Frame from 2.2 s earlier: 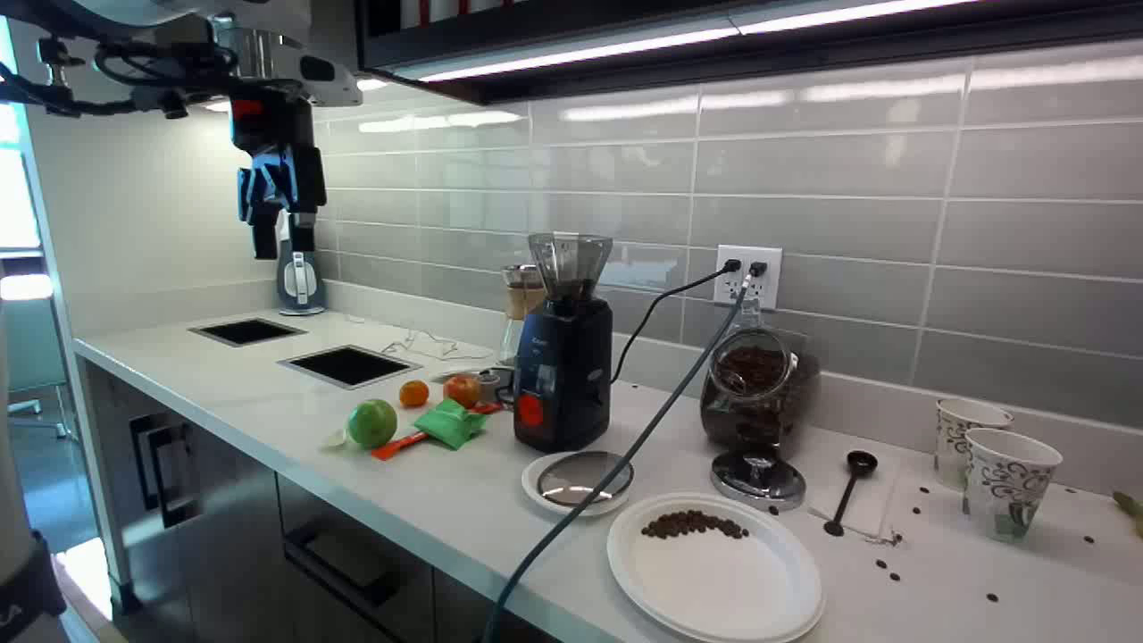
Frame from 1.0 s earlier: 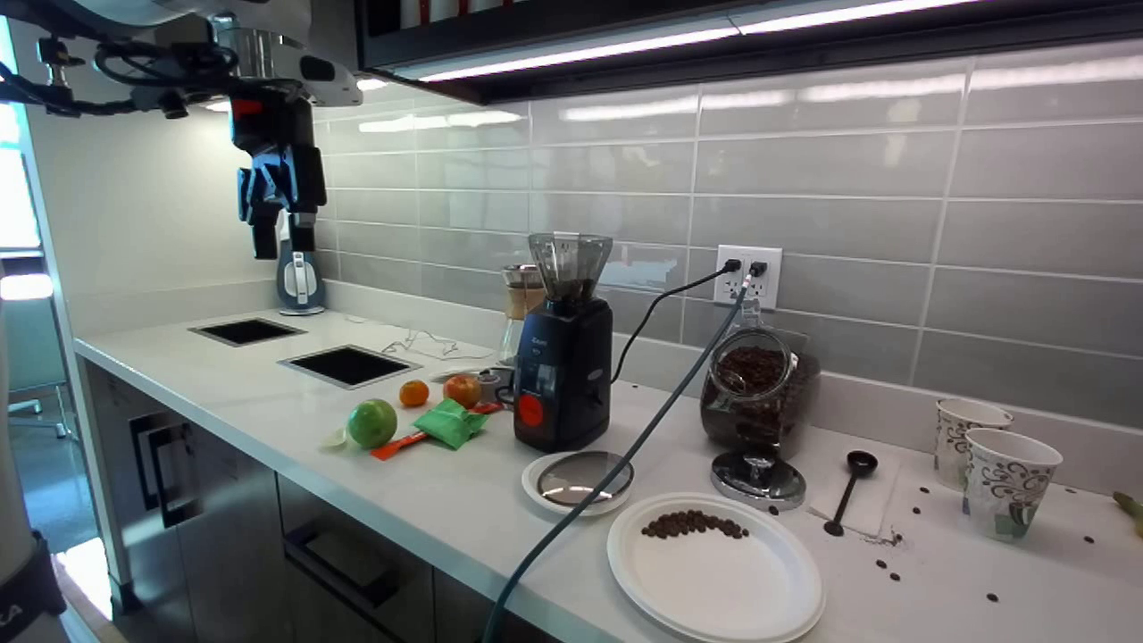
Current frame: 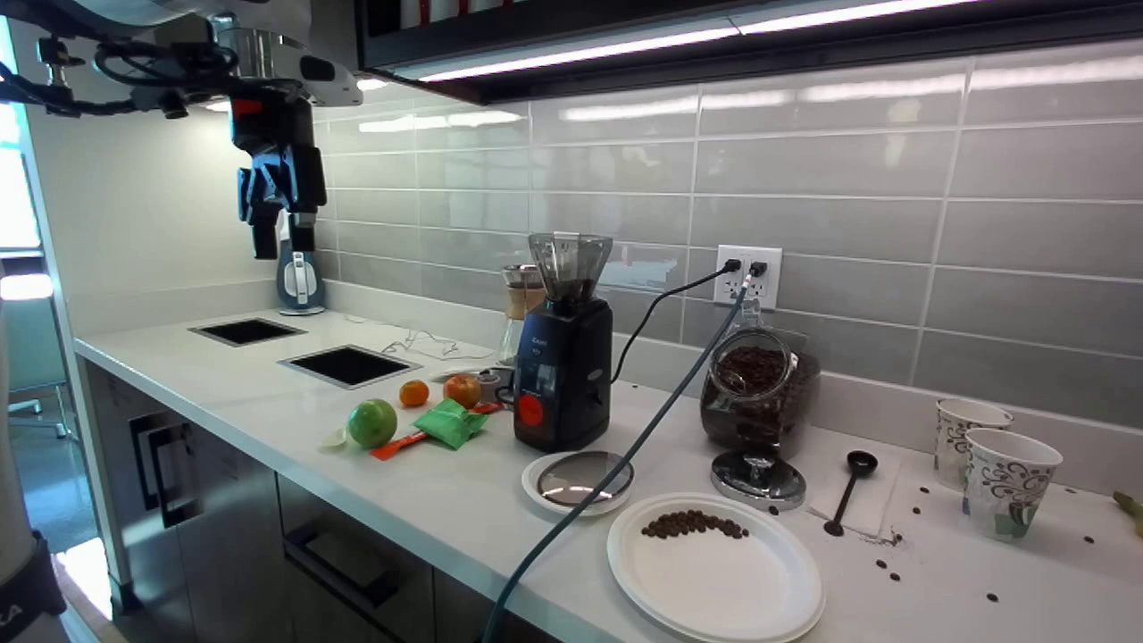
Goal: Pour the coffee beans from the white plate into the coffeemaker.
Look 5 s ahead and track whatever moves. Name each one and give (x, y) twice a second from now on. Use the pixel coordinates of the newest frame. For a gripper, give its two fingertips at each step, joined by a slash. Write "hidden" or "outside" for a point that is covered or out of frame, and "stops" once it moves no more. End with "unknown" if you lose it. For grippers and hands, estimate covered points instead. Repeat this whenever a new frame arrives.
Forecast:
gripper: (302, 252)/(268, 258) (321, 253)/(296, 260) (397, 265)/(383, 257) (489, 270)/(460, 249) (487, 267)/(457, 248) (487, 267)/(457, 248) (488, 267)/(459, 248) (613, 287)/(590, 244) (748, 334)/(704, 269) (725, 412)/(675, 351) (747, 487)/(693, 414)

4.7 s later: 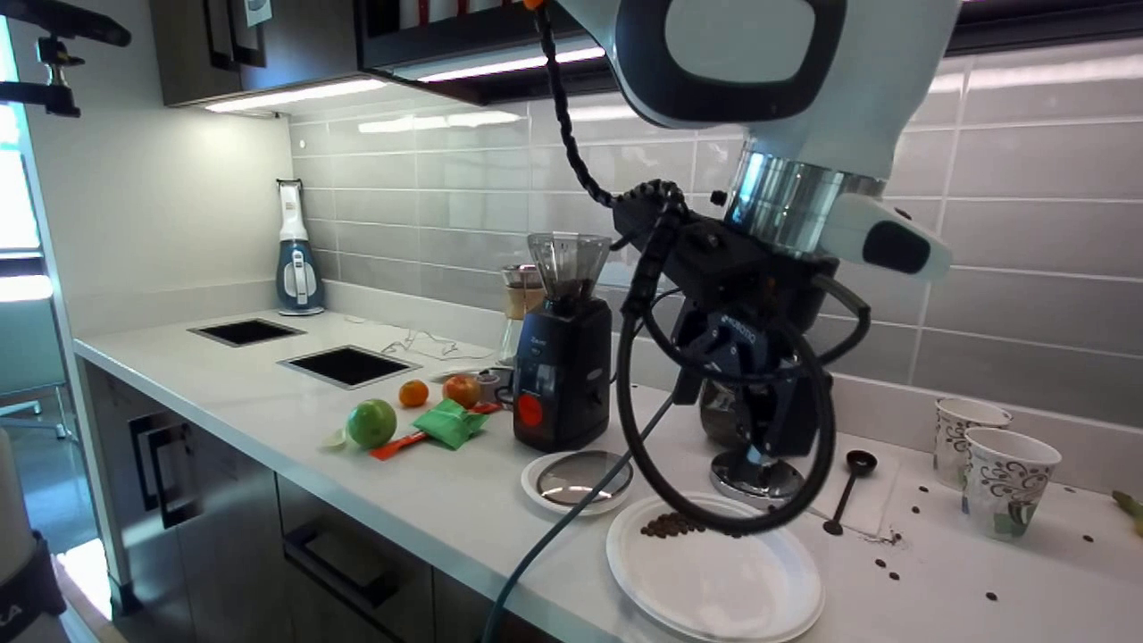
gripper: (737, 474)/(684, 404) (747, 485)/(693, 413) (774, 538)/(694, 461) (815, 596)/(718, 512) (843, 586)/(749, 511) (862, 617)/(771, 539) outside/(767, 563) (831, 640)/(756, 554) (819, 638)/(751, 557) (804, 625)/(768, 581) (795, 620)/(776, 595)

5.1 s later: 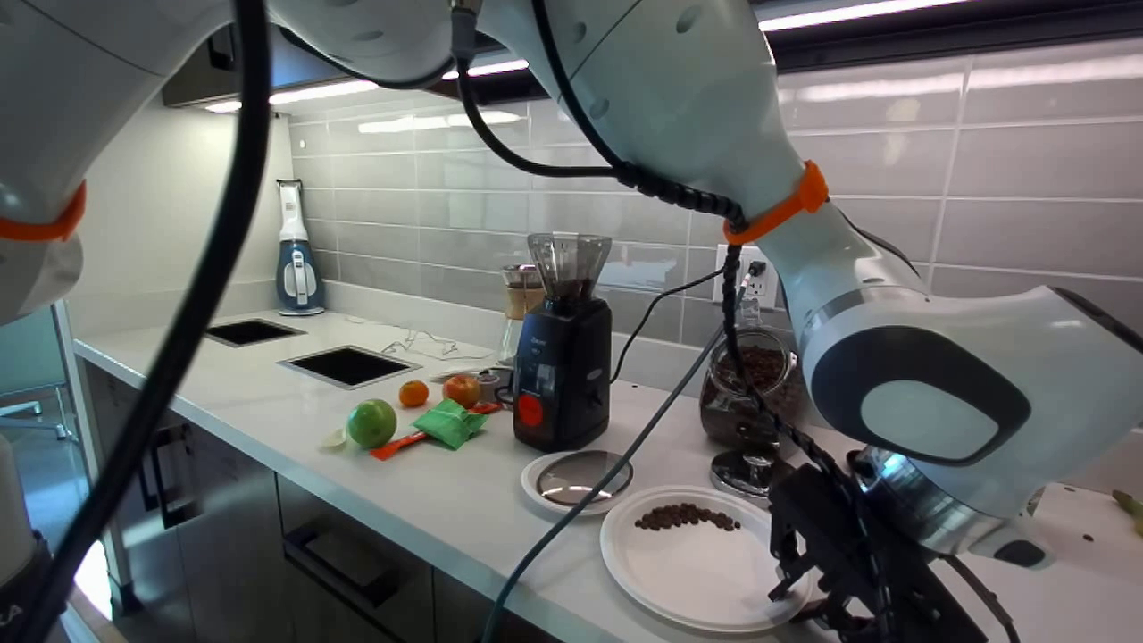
white paper plate: (707, 559) (707, 556) (705, 557) (713, 579) (720, 584) (721, 574) (718, 564) (717, 553) (719, 539) (721, 525) (712, 481)
small pile of coffee beans: (686, 516) (688, 515) (686, 516) (693, 534) (700, 539) (702, 537) (700, 527) (698, 516) (699, 499) (700, 481) (692, 444)
gripper: (794, 618)/(776, 597) (784, 602)/(779, 596) (783, 604)/(778, 598) (797, 634)/(791, 627) (801, 636)/(796, 628) (805, 615)/(800, 607) (805, 604)/(800, 596) (800, 591)/(796, 583) (827, 600)/(822, 592) (830, 580)/(825, 572) (817, 524)/(812, 516)

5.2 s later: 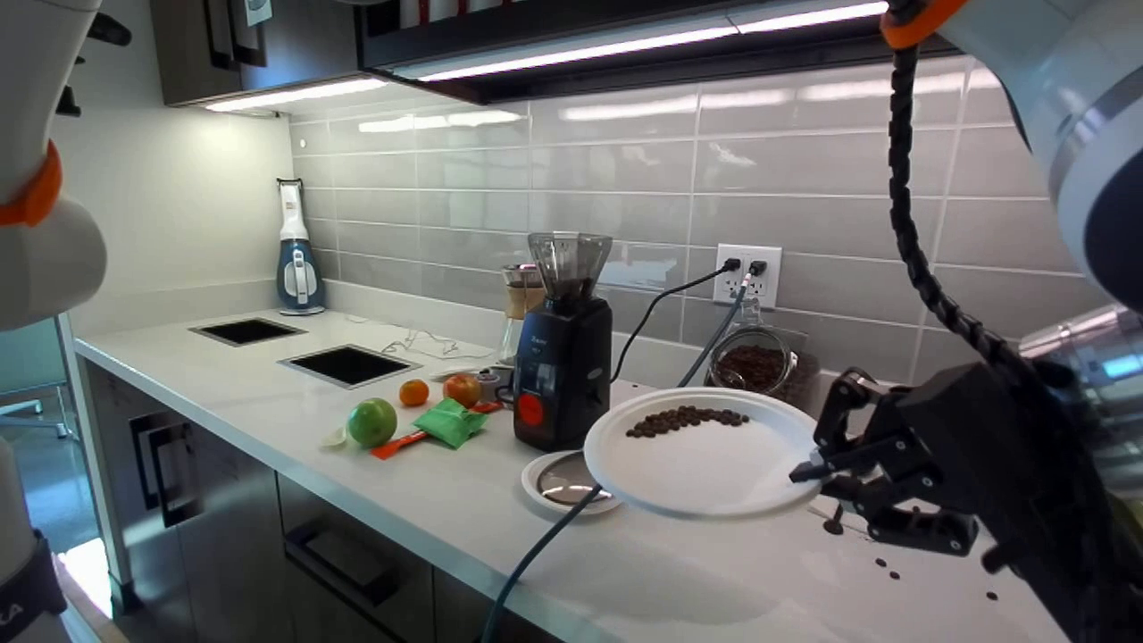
white paper plate: (705, 454) (681, 386) (659, 330) (645, 298) (645, 285) (656, 267) (660, 247) (660, 233) (659, 220) stops
small pile of coffee beans: (686, 422) (665, 365) (645, 317) (631, 288) (630, 277) (638, 260) (635, 243) (619, 237) (604, 232) (615, 226) (615, 226)
gripper: (802, 486)/(797, 479) (768, 409)/(763, 403) (745, 348)/(741, 343) (719, 299)/(715, 294) (719, 301)/(714, 296) (738, 269)/(733, 264) (733, 238)/(729, 234) (723, 222)/(719, 218) stops

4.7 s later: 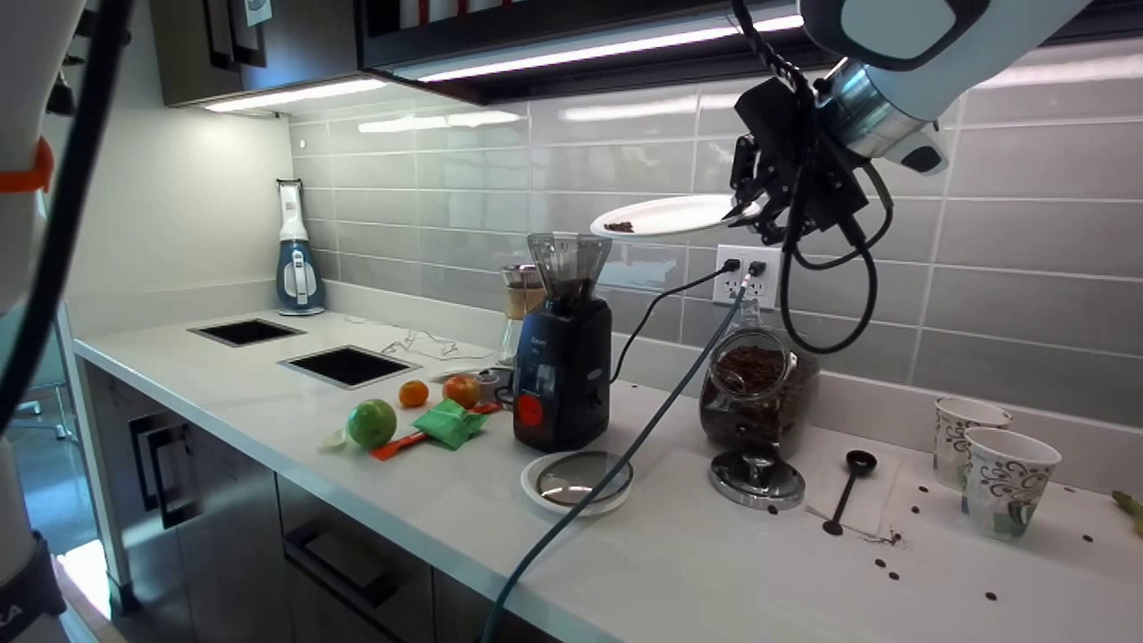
white paper plate: (670, 216) (663, 216) (661, 216) (656, 216) (642, 212) (634, 204) (628, 205) (620, 202) (618, 200) (618, 197) (612, 193)
small pile of coffee beans: (620, 227) (613, 225) (613, 227) (610, 228) (598, 226) (591, 221) (589, 224) stops
gripper: (729, 227)/(727, 223) (718, 226)/(715, 222) (710, 219)/(707, 215) (705, 224)/(703, 221) (690, 214)/(687, 210) (683, 200)/(680, 197) (679, 204)/(676, 201) (670, 202)/(667, 199) (670, 190)/(666, 187) (665, 186)/(662, 184) (661, 180)/(657, 178)

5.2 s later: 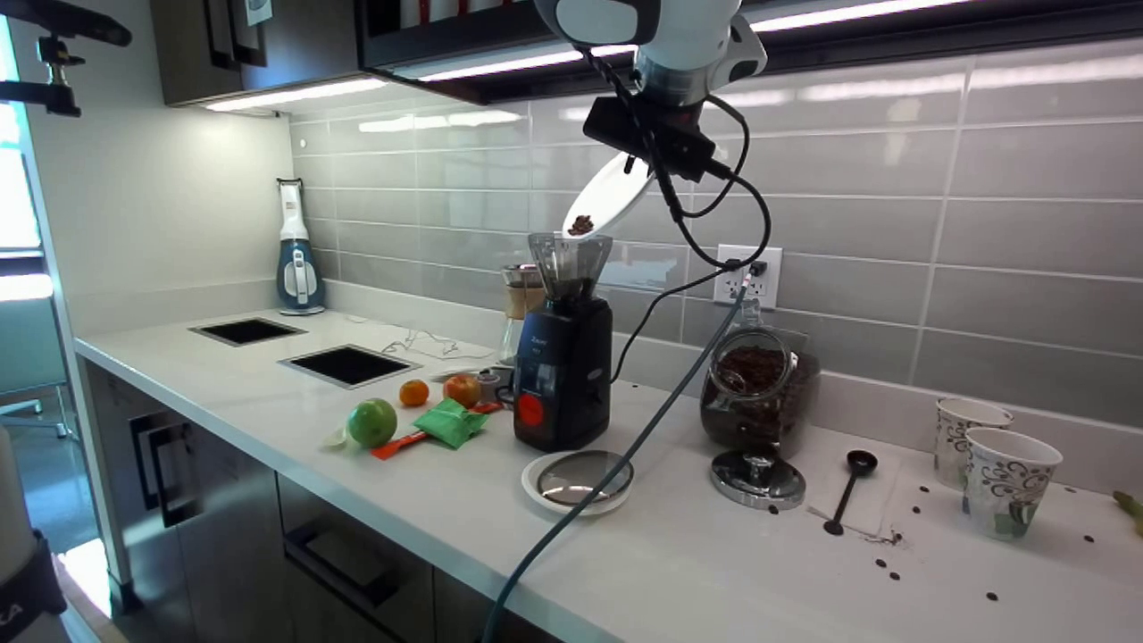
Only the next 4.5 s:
white paper plate: (609, 191) (604, 191) (604, 188) (603, 186) (602, 184) (602, 181) (602, 179) (602, 177) (618, 164) (629, 155)
small pile of coffee beans: (580, 225) (575, 225) (575, 229) (574, 249) (574, 269) (573, 284) (571, 289) stops
gripper: (656, 177)/(652, 175) (650, 171)/(646, 170) (649, 167)/(644, 166) (647, 162)/(642, 162) (644, 157)/(640, 157) (645, 151)/(640, 151) (641, 148)/(637, 148) (641, 143)/(636, 144) (651, 134)/(646, 134) (672, 131)/(667, 130)

